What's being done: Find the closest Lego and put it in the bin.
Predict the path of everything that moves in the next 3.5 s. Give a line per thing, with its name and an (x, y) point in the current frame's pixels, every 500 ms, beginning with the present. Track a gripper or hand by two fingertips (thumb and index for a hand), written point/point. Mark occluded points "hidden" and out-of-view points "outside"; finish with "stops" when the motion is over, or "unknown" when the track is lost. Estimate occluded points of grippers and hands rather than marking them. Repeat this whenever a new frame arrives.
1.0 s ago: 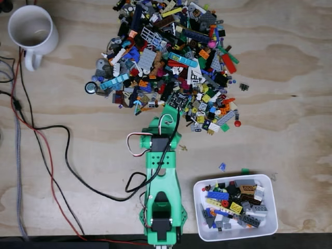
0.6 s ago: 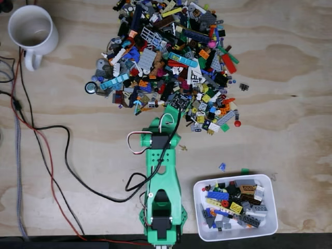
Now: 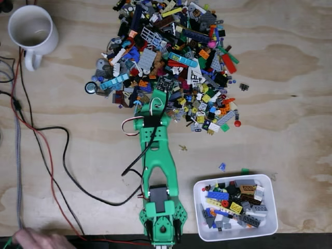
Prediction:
human hand: (22, 248)/(12, 239) (36, 243)/(24, 228) (38, 242)/(25, 226) (37, 242)/(24, 226) (31, 245)/(19, 230) outside outside outside
gripper: (153, 116)/(159, 120) (162, 103)/(168, 107) (162, 102)/(168, 105) (162, 104)/(166, 106) (162, 97)/(166, 99) (196, 127)/(199, 131) (218, 187)/(218, 193) (235, 193)/(236, 205)

